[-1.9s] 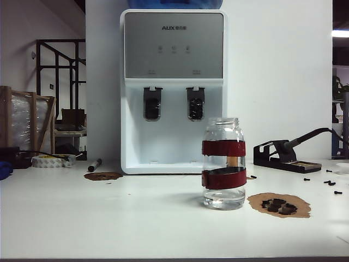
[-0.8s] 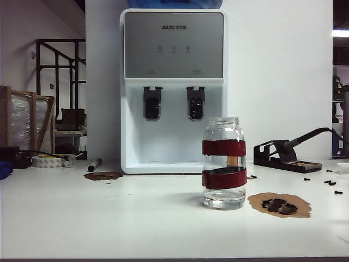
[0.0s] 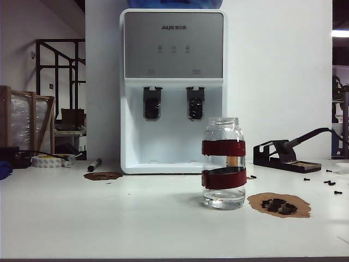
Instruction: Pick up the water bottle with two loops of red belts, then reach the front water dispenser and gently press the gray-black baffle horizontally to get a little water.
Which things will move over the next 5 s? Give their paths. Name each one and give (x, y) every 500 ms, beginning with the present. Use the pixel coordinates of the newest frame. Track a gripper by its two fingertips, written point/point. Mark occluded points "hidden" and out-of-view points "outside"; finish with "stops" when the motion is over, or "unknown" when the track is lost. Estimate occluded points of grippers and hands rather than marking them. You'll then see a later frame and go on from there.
robot's right gripper: outside outside (272, 48)/(314, 67) (268, 66)/(308, 82) (267, 72)/(310, 85) (235, 117)/(280, 122) (217, 137)/(262, 140) (203, 156)/(247, 157) (213, 163)/(259, 160) (207, 159)/(251, 157) (199, 157)/(241, 156)

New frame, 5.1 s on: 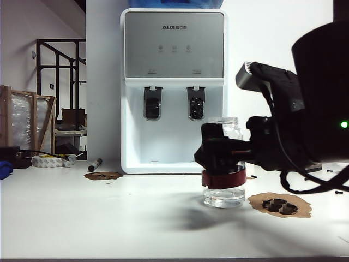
clear bottle with two red belts: (224, 163) (222, 163) (217, 151) (213, 132) (201, 92) (203, 105) (193, 107) (203, 120) (200, 127) (196, 124) (198, 124)
robot's right gripper: (194, 157)/(236, 156) (197, 163)/(232, 161) (200, 161)/(230, 160) (195, 134)/(224, 135) (182, 91)/(210, 95) (188, 104)/(216, 104) (176, 113)/(203, 111) (189, 123)/(215, 120) (186, 129)/(211, 126) (183, 124)/(207, 122) (187, 125)/(211, 122)

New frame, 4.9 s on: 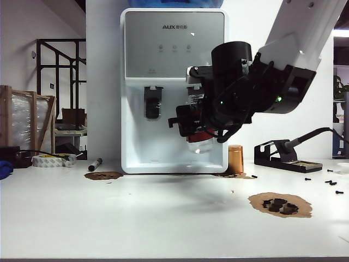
clear bottle with two red belts: (198, 124) (197, 122) (197, 122) (200, 122) (200, 122) (199, 121) (201, 121) (201, 121) (201, 121) (199, 118) (197, 112)
robot's left gripper: outside outside outside outside outside (14, 5)/(14, 5) outside (76, 17)/(76, 17) (78, 18)/(78, 18) (79, 12)/(79, 12) (77, 15)/(77, 15)
robot's right gripper: (187, 125)/(210, 122) (185, 124)/(208, 120) (186, 124)/(208, 120) (189, 124)/(212, 120) (187, 123)/(210, 119) (187, 122)/(210, 118) (189, 122)/(212, 118) (189, 122)/(212, 118) (189, 122)/(211, 118) (185, 121)/(208, 116) (189, 109)/(214, 105)

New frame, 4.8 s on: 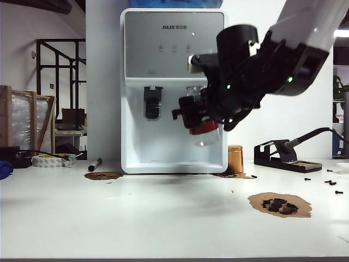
clear bottle with two red belts: (202, 116) (191, 106) (174, 95) (154, 83) (152, 90) (148, 114) (145, 139) (142, 159) (135, 164) (131, 166) (131, 166)
robot's left gripper: (79, 12)/(79, 12) outside outside outside outside outside outside outside outside outside outside
robot's right gripper: (188, 118)/(212, 114) (178, 107)/(203, 102) (167, 94)/(192, 93) (139, 79)/(158, 90) (140, 84)/(158, 92) (133, 113)/(152, 115) (129, 145)/(149, 143) (127, 164)/(148, 161) (115, 170)/(147, 169) (135, 160)/(167, 160) (204, 52)/(205, 52)

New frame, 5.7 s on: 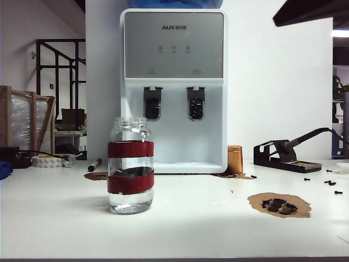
robot's right gripper: (278, 17)/(279, 18) (316, 10)/(316, 10) (334, 50)/(335, 51) (334, 60)/(335, 61) stops

